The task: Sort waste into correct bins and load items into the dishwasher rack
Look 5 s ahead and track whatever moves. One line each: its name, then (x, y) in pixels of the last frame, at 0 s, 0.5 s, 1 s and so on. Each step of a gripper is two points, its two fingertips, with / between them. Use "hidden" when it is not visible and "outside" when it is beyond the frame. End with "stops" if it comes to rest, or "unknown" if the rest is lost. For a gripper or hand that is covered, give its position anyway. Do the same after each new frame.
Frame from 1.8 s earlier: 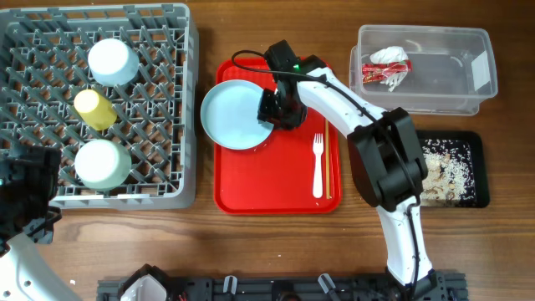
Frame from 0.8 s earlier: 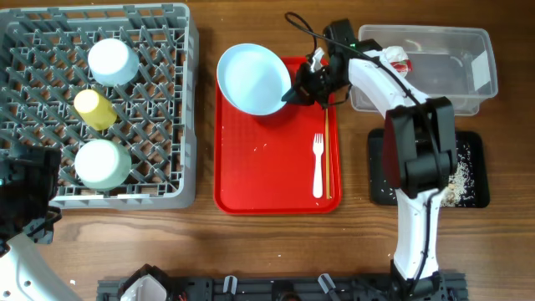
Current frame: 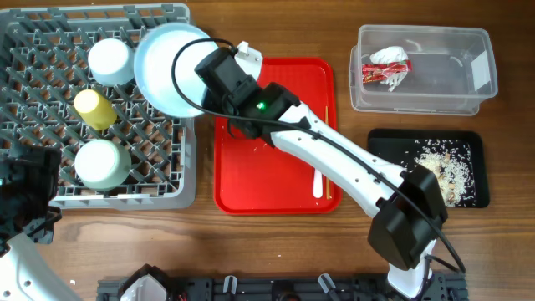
light blue plate: (176, 70) (140, 102) (155, 85) stops
robot's left gripper: (49, 210)/(56, 155) (49, 210)/(56, 155) (49, 210)/(56, 155) (49, 210)/(56, 155) (94, 138)/(101, 95) (179, 95)/(219, 84) (170, 87)/(203, 90) (178, 86)/(203, 91) (179, 86)/(197, 91) (182, 85)/(189, 87) (200, 82)/(200, 82)
robot's right gripper: (218, 88)/(218, 88) (178, 113)/(186, 114) (198, 88)/(231, 94) (370, 31)/(402, 66) (391, 31)/(422, 68) stops

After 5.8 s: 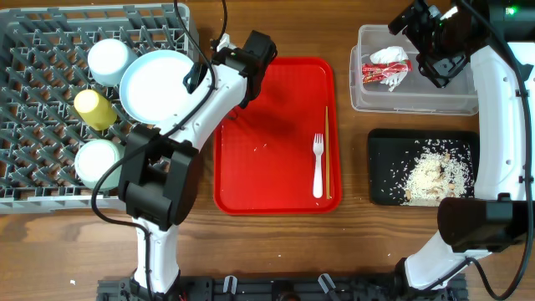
light blue plate: (157, 87) (156, 84) (156, 83) (159, 82) (157, 66) (155, 63) (156, 54) stops
robot's left gripper: (187, 82)/(206, 89) (187, 84)/(197, 89) (191, 78)/(191, 79) (195, 69)/(196, 69) (175, 29)/(175, 29) (160, 35)/(160, 35) (130, 43)/(133, 34) (165, 63)/(193, 40) (301, 148)/(326, 144) (311, 170)/(329, 169) (307, 172)/(322, 173)

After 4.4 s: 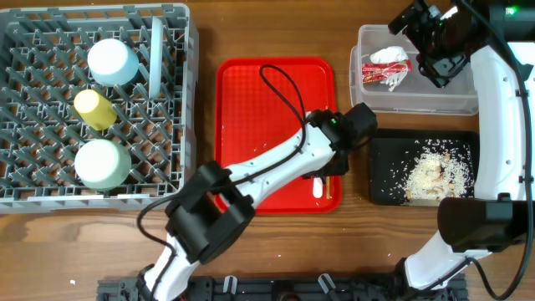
white plastic fork: (318, 165) (318, 165) (315, 165) (292, 144) (201, 101) (166, 113) (175, 147) (178, 154) stops
robot's left gripper: (310, 170)/(330, 169) (306, 172)/(322, 173) (315, 171)/(315, 171) (304, 147)/(304, 147) (187, 103)/(189, 102) (168, 118)/(169, 118) (165, 138)/(173, 137) (200, 138)/(218, 133) (290, 147)/(311, 143) (313, 161)/(331, 159) (314, 161)/(329, 162)

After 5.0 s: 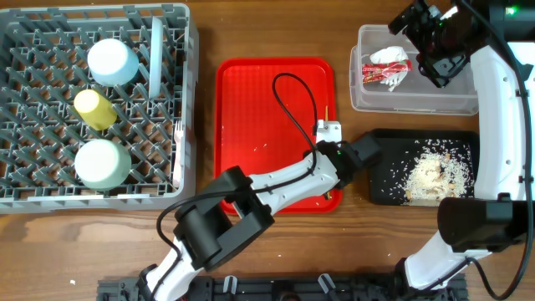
wooden chopstick: (327, 152) (325, 151) (290, 142) (235, 129) (180, 116) (172, 123) (176, 135) stops
robot's left gripper: (314, 161)/(329, 162) (319, 160)/(325, 160) (316, 161)/(316, 161) (249, 122)/(249, 122) (173, 121)/(173, 121) (162, 122)/(176, 120) (157, 145)/(199, 133) (161, 213)/(204, 199) (161, 204)/(204, 191) (162, 171)/(203, 171) (148, 155)/(189, 158)

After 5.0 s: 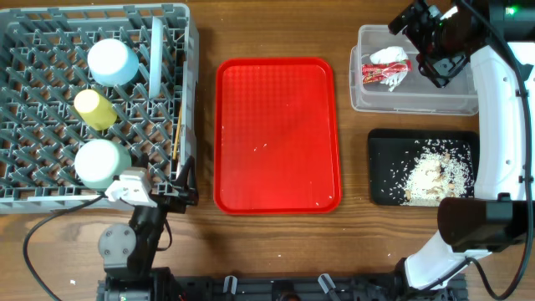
robot's right gripper: (392, 31)/(423, 68) (392, 31)/(423, 68) (392, 31)/(423, 68) (392, 31)/(423, 68) (403, 35)/(438, 71) (431, 31)/(485, 61) (387, 105)/(430, 116) (387, 148)/(429, 150) (380, 149)/(420, 147) (383, 153)/(428, 151) (388, 152)/(434, 152)

